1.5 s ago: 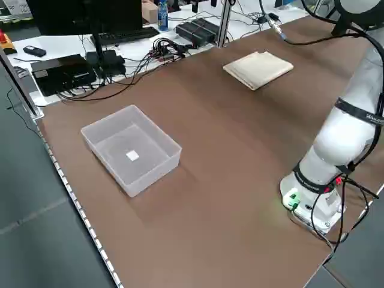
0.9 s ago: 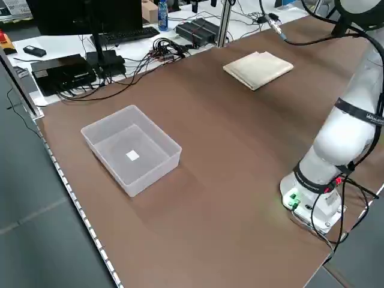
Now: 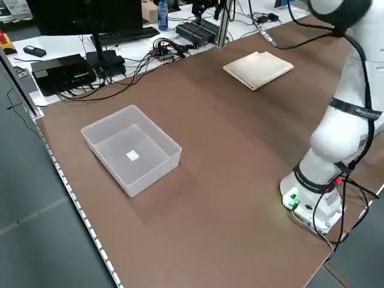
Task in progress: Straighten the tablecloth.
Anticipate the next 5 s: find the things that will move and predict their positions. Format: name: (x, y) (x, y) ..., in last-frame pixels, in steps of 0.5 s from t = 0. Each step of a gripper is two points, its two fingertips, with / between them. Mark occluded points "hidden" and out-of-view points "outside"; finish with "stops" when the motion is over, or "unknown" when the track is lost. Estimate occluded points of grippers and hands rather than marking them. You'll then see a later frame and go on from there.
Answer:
left gripper: (199, 24)/(217, 19) (209, 38)/(225, 32) (219, 52)/(233, 46) (229, 66)/(241, 59) (229, 67)/(240, 62) (230, 69)/(238, 64) (230, 70)/(237, 66) (233, 68)/(235, 67) (236, 64)/(238, 63) (248, 66)/(250, 64) (260, 69)/(262, 68)
right gripper: outside outside outside (259, 46)/(261, 47) (260, 49)/(262, 50) (260, 51)/(262, 52) (261, 53)/(263, 55) stops

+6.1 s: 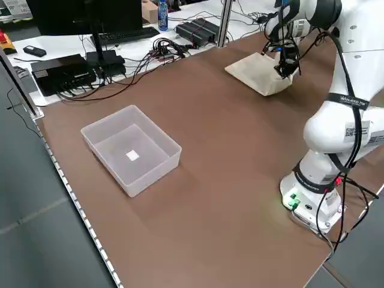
cream tablecloth: (262, 74) (271, 78) (277, 80) stops
left gripper: (283, 79)/(285, 77) (288, 85)/(294, 83) (284, 81)/(294, 78) (267, 60)/(282, 56) (246, 39)/(263, 33) (231, 25)/(248, 19) (221, 16)/(239, 10) (213, 9)/(232, 4) (214, 11)/(233, 6) (215, 13)/(234, 7) (215, 14)/(235, 8)
right gripper: (262, 54)/(263, 55) (262, 54)/(263, 55) (261, 53)/(263, 55) (261, 52)/(262, 53) (268, 46)/(270, 48) (278, 48)/(281, 50) (285, 57)/(290, 58) (291, 63)/(296, 65) (289, 59)/(294, 62) (287, 55)/(292, 58) (286, 53)/(290, 57)

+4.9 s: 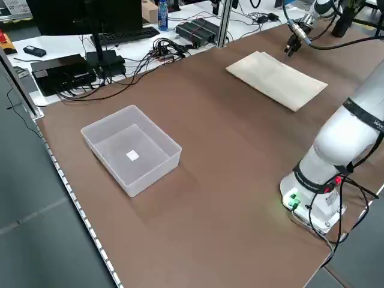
cream tablecloth: (277, 80) (277, 80) (277, 80) (277, 80) (277, 78) (277, 76) (285, 71) (298, 63) (307, 59) (316, 57) (324, 55)
left gripper: (215, 14)/(235, 8) (215, 14)/(235, 8) (215, 14)/(235, 8) (215, 15)/(235, 9) (215, 15)/(235, 9) (215, 15)/(235, 9) (214, 16)/(233, 10) (212, 16)/(231, 10) (211, 15)/(229, 9) (209, 14)/(228, 8) (208, 13)/(227, 7)
right gripper: (286, 52)/(290, 56) (286, 56)/(289, 60) (286, 61)/(288, 64) (285, 64)/(287, 66) (284, 64)/(286, 66) (283, 64)/(284, 65) (291, 58)/(293, 59) (307, 48)/(309, 49) (316, 45)/(318, 46) (323, 43)/(325, 44) (330, 41)/(332, 42)

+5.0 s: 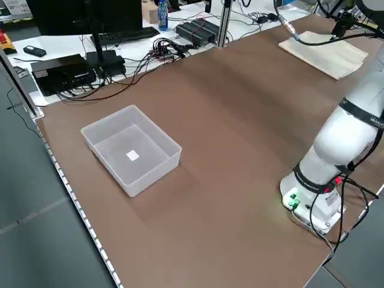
right gripper: (330, 41)/(332, 42) (330, 38)/(333, 40) (330, 38)/(333, 40) (329, 42)/(331, 43) (328, 45)/(330, 46) (329, 46)/(331, 47) (328, 46)/(330, 47) (328, 46)/(329, 47) (328, 44)/(329, 45) (322, 41)/(324, 42) (312, 38)/(314, 39)

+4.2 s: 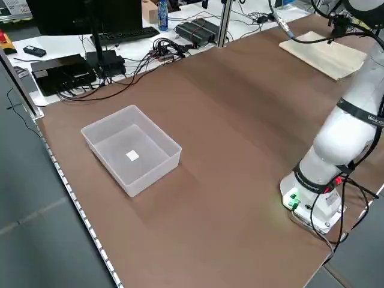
cream tablecloth: (323, 55) (321, 53) (318, 51) (313, 53) (307, 56) (301, 63) (294, 72) (290, 77) stops
right gripper: (328, 43)/(329, 44) (318, 40)/(320, 41) (308, 37)/(310, 38) (299, 39)/(301, 41) (290, 44)/(292, 45) (284, 43)/(287, 48) (279, 42)/(284, 51) (276, 41)/(281, 52) outside outside outside

